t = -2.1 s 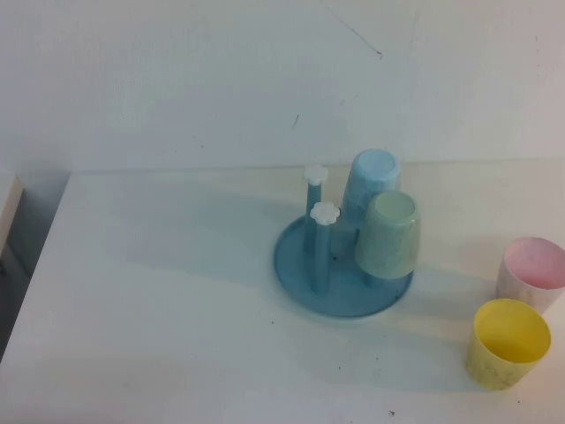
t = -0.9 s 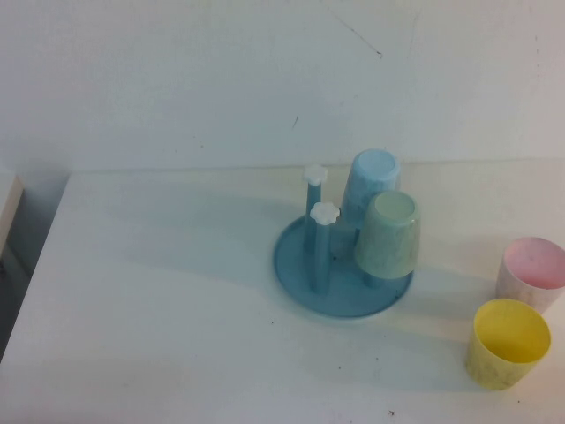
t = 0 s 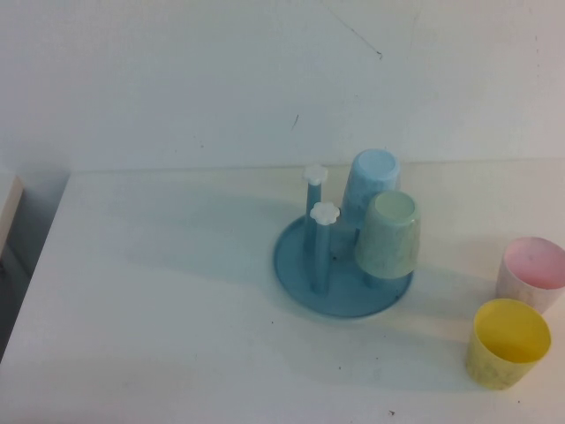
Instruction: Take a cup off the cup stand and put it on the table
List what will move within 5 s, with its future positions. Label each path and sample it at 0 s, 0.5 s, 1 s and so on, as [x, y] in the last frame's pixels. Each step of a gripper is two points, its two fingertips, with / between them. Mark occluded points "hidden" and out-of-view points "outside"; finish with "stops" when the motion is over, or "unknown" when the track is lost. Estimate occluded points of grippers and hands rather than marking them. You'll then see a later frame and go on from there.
green cup: [388, 236] [388, 236] [388, 236] [388, 236] [388, 236] [387, 236] [387, 221] [392, 200] [397, 205] [403, 210] [406, 212]
robot's right gripper: outside outside outside [435, 216]/[462, 189] [393, 223]/[426, 189] [382, 234]/[414, 201] [377, 247]/[403, 219] [396, 158]/[431, 125] [453, 265]/[493, 257] [407, 213]/[415, 256] [408, 181]/[406, 239]

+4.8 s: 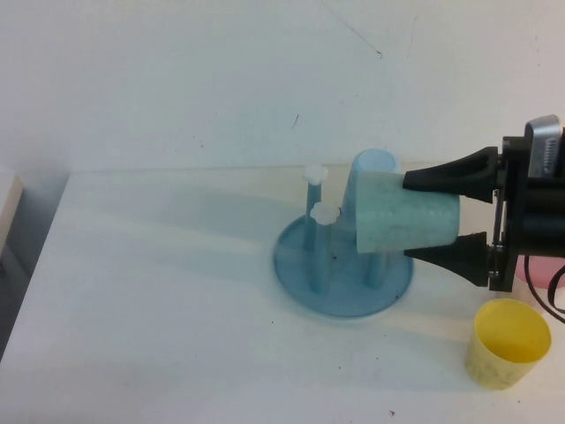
green cup: [406, 213] [406, 212] [406, 212] [405, 214] [406, 213] [406, 211] [407, 208] [410, 203] [411, 197] [411, 192] [411, 201]
robot's left gripper: outside outside [11, 397]/[11, 397] [140, 379]/[140, 379] [229, 262]/[243, 279] [338, 213]/[351, 236] [409, 211]/[424, 227] [427, 217]/[429, 218] stops
robot's right gripper: [407, 183]/[407, 238] [408, 180]/[406, 239] [407, 181]/[407, 237] [406, 186]/[407, 237] [407, 182]/[407, 237] [407, 182]/[407, 236] [407, 184]/[407, 233] [409, 177]/[408, 225] [409, 178]/[408, 220] stops

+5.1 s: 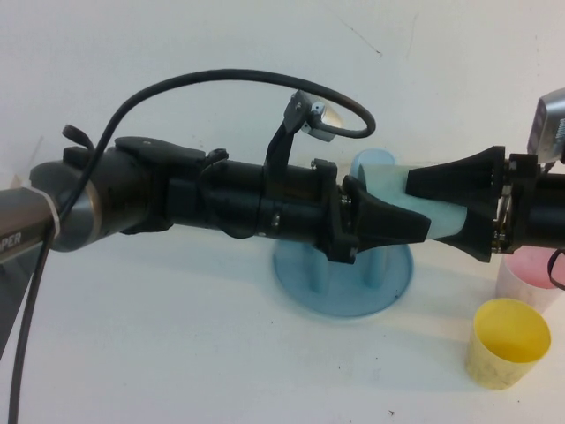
green cup: [411, 204] [281, 224] [186, 279] [168, 290] [190, 282] [196, 282] stops
robot's left gripper: [425, 227]/[426, 228] [290, 268]/[291, 270] [166, 313]/[167, 315] [183, 308]/[184, 309] [208, 289]/[223, 312] [225, 209]/[239, 222] [160, 251]/[161, 251] [86, 360]/[86, 360] [83, 406]/[84, 406] [80, 422]/[81, 422] [80, 422]/[81, 422]
robot's right gripper: [411, 180]/[413, 217] [436, 162]/[438, 199] [433, 174]/[437, 206] [432, 184]/[437, 213] [431, 189]/[437, 215] [430, 202]/[438, 226] [458, 170]/[460, 171] [533, 152]/[540, 144] outside outside outside

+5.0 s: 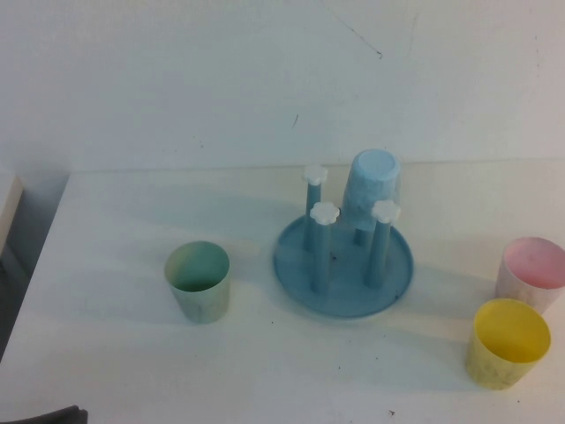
robot's left gripper: [80, 422]/[81, 422] [80, 422]/[81, 422] [80, 422]/[81, 422] outside outside outside outside outside outside outside unknown

